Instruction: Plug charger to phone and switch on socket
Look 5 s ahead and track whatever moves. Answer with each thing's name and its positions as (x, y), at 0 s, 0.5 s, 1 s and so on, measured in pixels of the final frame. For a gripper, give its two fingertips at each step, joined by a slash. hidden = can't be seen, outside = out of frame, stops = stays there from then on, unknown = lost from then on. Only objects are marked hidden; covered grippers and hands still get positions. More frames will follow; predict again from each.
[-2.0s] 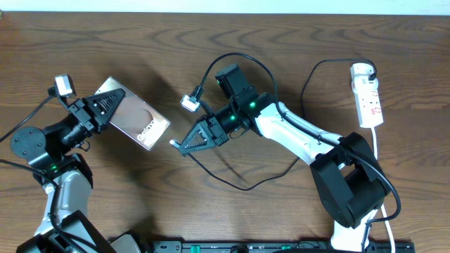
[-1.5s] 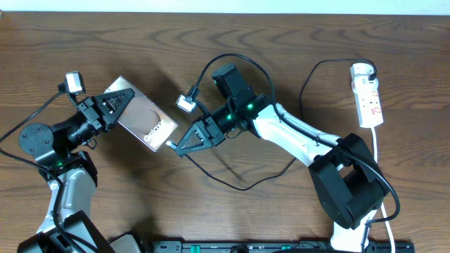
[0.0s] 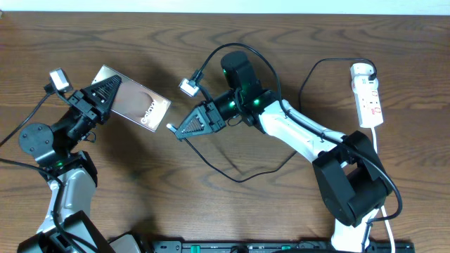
robot's left gripper: (118, 78)/(118, 78) (118, 78)/(118, 78) (119, 79)/(118, 78) (118, 79)/(118, 78) (119, 79)/(118, 78) (119, 79)/(118, 78) (119, 79)/(118, 78) (119, 79)/(119, 79) (123, 78)/(123, 78) (125, 79)/(125, 78) (127, 81)/(127, 80)

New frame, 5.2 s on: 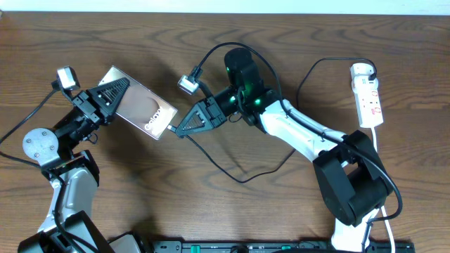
Galaxy phone: (136, 103) (137, 104) (136, 101) (137, 100) (140, 100) (139, 98) (137, 100) (135, 99) (127, 100) stops
robot's left gripper: (128, 81)/(127, 81) (128, 82)/(128, 81) (126, 80)/(126, 79) (129, 78)/(129, 78) (133, 77)/(133, 76) (131, 74)/(131, 74) (128, 79)/(128, 78) (124, 77)/(124, 77) (112, 79)/(111, 79) (115, 79)/(115, 79) (115, 79)/(115, 79)
robot's right gripper: (177, 132)/(177, 132) (178, 131)/(178, 131) (178, 130)/(178, 130) (178, 130)/(178, 130) (178, 130)/(178, 130) (177, 128)/(177, 128) (177, 127)/(177, 127) (177, 125)/(177, 125) (182, 115)/(182, 115) (175, 121)/(175, 121) (172, 124)/(172, 124)

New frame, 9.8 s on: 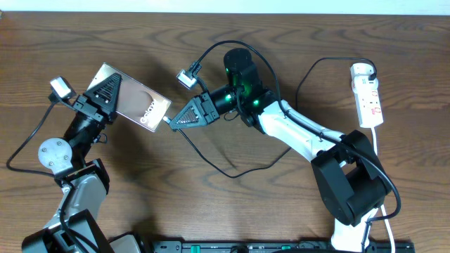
Galaxy phone: (130, 98) (131, 99) (133, 99) (137, 101) (131, 103) (134, 121) (138, 141) (137, 157) (138, 165) (142, 165) (147, 159)
black charger cable: (288, 149) (288, 150) (288, 150) (289, 150) (290, 149) (294, 148) (301, 149) (304, 150) (306, 151) stops
robot's left gripper: (118, 76)/(118, 76) (121, 77)/(120, 77) (122, 77)/(122, 77) (123, 77)/(123, 77) (122, 80)/(122, 80) (122, 103)/(122, 102) (127, 126)/(127, 125) (126, 150)/(126, 149) (128, 158)/(129, 156) (129, 162)/(130, 154) (129, 167)/(130, 157)
robot's right gripper: (171, 125)/(171, 125) (172, 126)/(172, 126) (172, 126)/(172, 126) (171, 125)/(172, 125) (171, 124)/(171, 122) (198, 98)/(198, 98) (215, 104)/(234, 107) (221, 94)/(245, 91) stops

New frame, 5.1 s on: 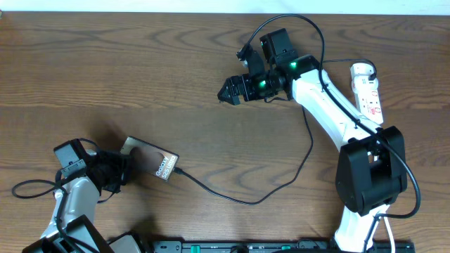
robot's left gripper: (129, 167)/(130, 157) (120, 169)/(124, 154) (97, 128)/(118, 112) (113, 122)/(138, 110) (111, 122)/(136, 110) (111, 123)/(137, 111) stops
robot's right gripper: (220, 96)/(244, 92) (220, 97)/(244, 93) (248, 63)/(278, 60) (435, 14)/outside (389, 69)/(413, 78) (356, 74)/(380, 80) (356, 78)/(381, 87) (352, 85)/(377, 93) stops

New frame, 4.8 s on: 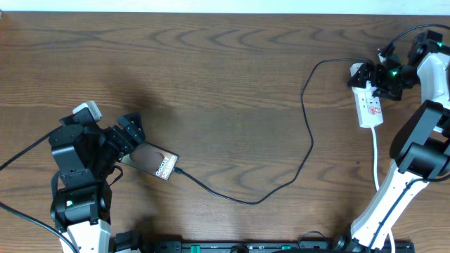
robot's left gripper: (114, 127)/(138, 114) (113, 125)/(138, 112) (113, 125)/(138, 112) (117, 129)/(142, 116) (106, 121)/(142, 121) (126, 139)/(159, 144) stops
robot's right gripper: (349, 83)/(373, 93) (362, 80)/(390, 91) (395, 50)/(430, 70) (397, 49)/(433, 70) (397, 49)/(433, 70) (397, 49)/(433, 70) (397, 49)/(433, 70) (397, 49)/(433, 70) (402, 40)/(439, 60) (329, 64)/(373, 57) (319, 131)/(359, 126)

